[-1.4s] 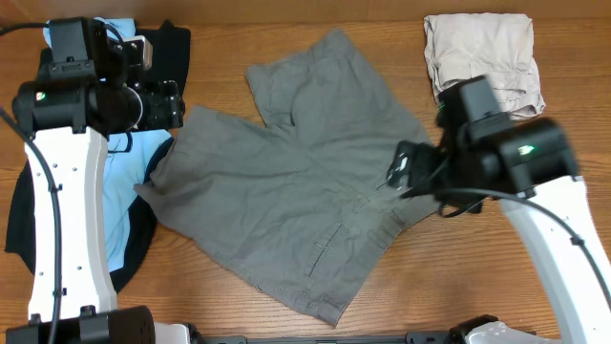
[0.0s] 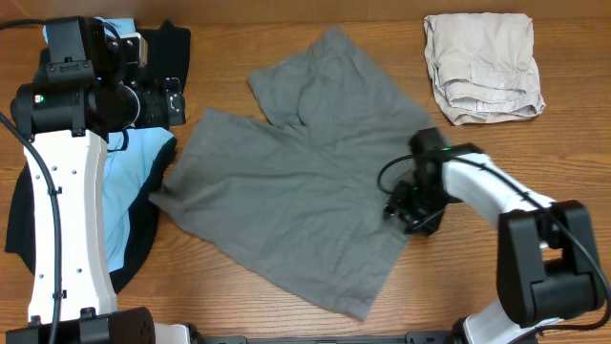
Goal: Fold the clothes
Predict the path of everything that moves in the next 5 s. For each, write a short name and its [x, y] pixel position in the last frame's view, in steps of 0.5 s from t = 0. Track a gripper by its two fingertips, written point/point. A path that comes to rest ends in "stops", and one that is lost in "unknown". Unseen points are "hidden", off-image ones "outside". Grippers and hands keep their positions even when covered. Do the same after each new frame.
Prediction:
grey shorts: [311, 179] [333, 182] [355, 185] [368, 187] [368, 187] [368, 187] [368, 182] [365, 174] [365, 173] [365, 173] [364, 163]
robot's left gripper: [130, 109]/[183, 102] [133, 114]/[186, 108] [137, 116]/[189, 111] [161, 143]/[211, 142] [211, 208]/[259, 197] [217, 261]/[242, 239] [232, 235]/[232, 235] [221, 203]/[221, 202] [221, 203]/[221, 202] [221, 206]/[221, 206] [217, 198]/[218, 197]
robot's right gripper: [388, 218]/[409, 231] [450, 192]/[471, 214] [482, 135]/[517, 168] [503, 170]/[546, 212] [464, 244]/[500, 289] [466, 259]/[491, 309] [462, 272]/[479, 310] [437, 263]/[461, 306] [397, 273]/[421, 311] [399, 291]/[409, 307] [409, 288]/[409, 288]

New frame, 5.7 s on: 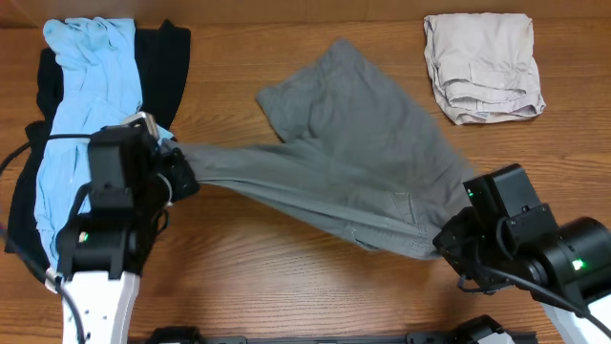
grey shorts: [350, 161] [348, 158] [347, 155] [359, 152] [372, 153] [377, 153] [379, 154] [379, 154] [372, 155] [335, 161] [310, 166]
robot's left gripper: [179, 161]/[179, 161] [185, 136]/[185, 136] [241, 81]/[241, 81] [277, 61]/[277, 61] [272, 60]/[291, 58] [250, 79]/[291, 77] [239, 105]/[280, 103] [248, 132]/[282, 111] [268, 123]/[270, 121] [235, 141]/[235, 141] [183, 184]/[200, 175]
robot's right gripper: [446, 250]/[446, 250] [445, 247]/[445, 248] [453, 233]/[453, 233] [474, 214]/[474, 214] [480, 204]/[481, 205] [474, 175]/[503, 214] [461, 150]/[500, 184] [461, 149]/[499, 184] [461, 148]/[499, 183] [461, 148]/[499, 183] [462, 142]/[498, 177]

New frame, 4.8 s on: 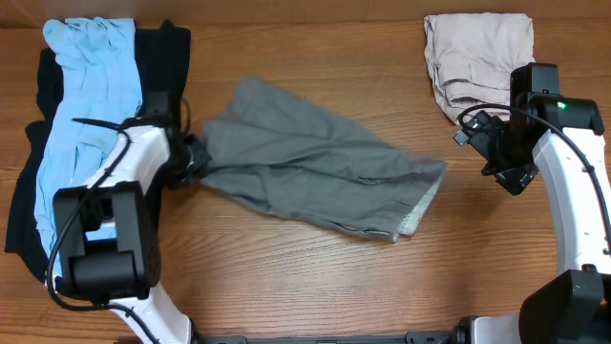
robot's left gripper: [196, 174]/[197, 174] [172, 190]/[205, 178] [199, 154]/[228, 159] [204, 162]/[223, 166] [201, 167]/[217, 169] [212, 159]/[222, 159] [218, 146]/[218, 146] [221, 70]/[222, 70] [261, 74]/[261, 74] [221, 97]/[261, 96] [185, 113]/[228, 110]
robot's right gripper: [462, 144]/[498, 179] [461, 142]/[499, 177] [461, 143]/[499, 177] [462, 143]/[500, 177] [462, 143]/[501, 176] [461, 142]/[501, 174] [462, 137]/[501, 168] [460, 123]/[498, 155] [459, 117]/[497, 148] [455, 136]/[494, 167] [441, 151]/[481, 180]

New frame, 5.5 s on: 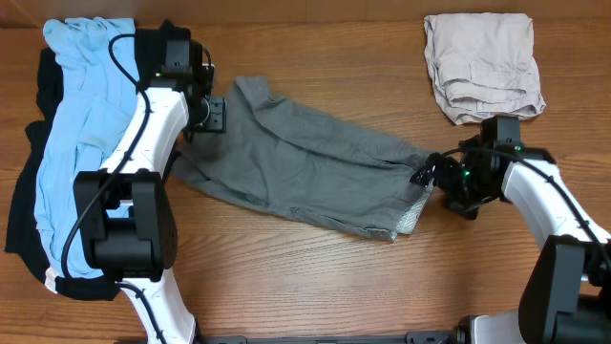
grey shorts: [304, 163] [301, 163] [298, 163] [319, 171] [353, 168] [359, 169] [373, 162] [373, 162] [373, 162] [367, 163] [347, 164]
robot's left gripper: [195, 122]/[221, 122] [206, 133]/[218, 133] [209, 136]/[217, 136] [217, 139]/[217, 139] [246, 137]/[248, 138] [268, 136]/[274, 139] [275, 149]/[275, 149] [278, 134]/[281, 136] [298, 148]/[299, 148] stops
robot's right gripper: [412, 180]/[443, 203] [403, 181]/[427, 204] [388, 189]/[401, 201] [419, 208]/[420, 209] [459, 180]/[460, 180] [466, 182]/[467, 182] [478, 159]/[479, 159] [476, 158]/[477, 159] [473, 158]/[474, 159] [465, 156]/[466, 157] [383, 128]/[384, 128]

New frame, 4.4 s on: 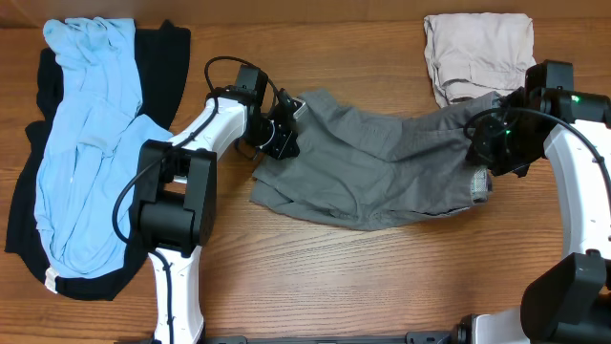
grey shorts: [370, 162] [351, 164] [332, 166] [319, 163] [311, 159] [306, 159] [305, 159] [311, 158] [323, 155] [336, 153] [340, 154]
robot's left gripper: [297, 151]/[297, 152] [300, 150]/[300, 150] [301, 149]/[301, 149] [279, 152]/[286, 152] [241, 104]/[262, 105] [208, 89]/[231, 87] [206, 91]/[231, 88] [205, 92]/[231, 89] stops
robot's right gripper: [469, 157]/[470, 158] [402, 135]/[403, 135] [338, 129]/[339, 130] [333, 133]/[334, 134] [320, 123]/[323, 124] [269, 131]/[301, 137] [307, 160]/[348, 168] [317, 192]/[359, 197] [331, 188]/[372, 194] [370, 170]/[410, 184] [384, 142]/[426, 157]

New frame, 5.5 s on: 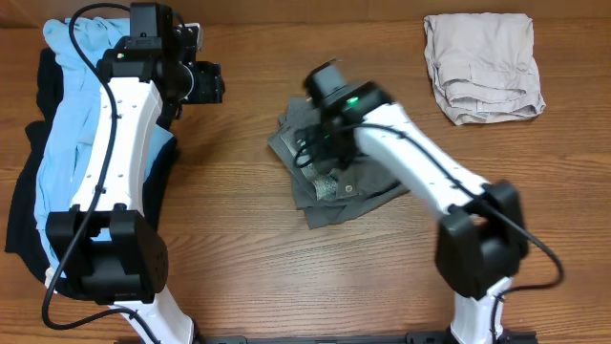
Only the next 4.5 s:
grey shorts: [342, 155] [343, 154] [345, 154] [358, 142] [428, 95] [488, 46] [511, 39] [504, 44] [492, 49] [485, 52]
robot's left gripper: [193, 89]/[223, 87] [186, 92]/[216, 89] [185, 93]/[216, 91] [185, 93]/[216, 91] [184, 93]/[214, 90] [183, 90]/[214, 87] [183, 87]/[213, 84] [183, 87]/[213, 83] [177, 86]/[219, 81] [177, 83]/[219, 79]
robot's right gripper: [305, 156]/[349, 149] [289, 180]/[328, 167] [312, 170]/[315, 170] [338, 134]/[341, 133] [431, 59]/[435, 59] outside outside [474, 39]/[492, 41] [403, 31]/[451, 31] outside

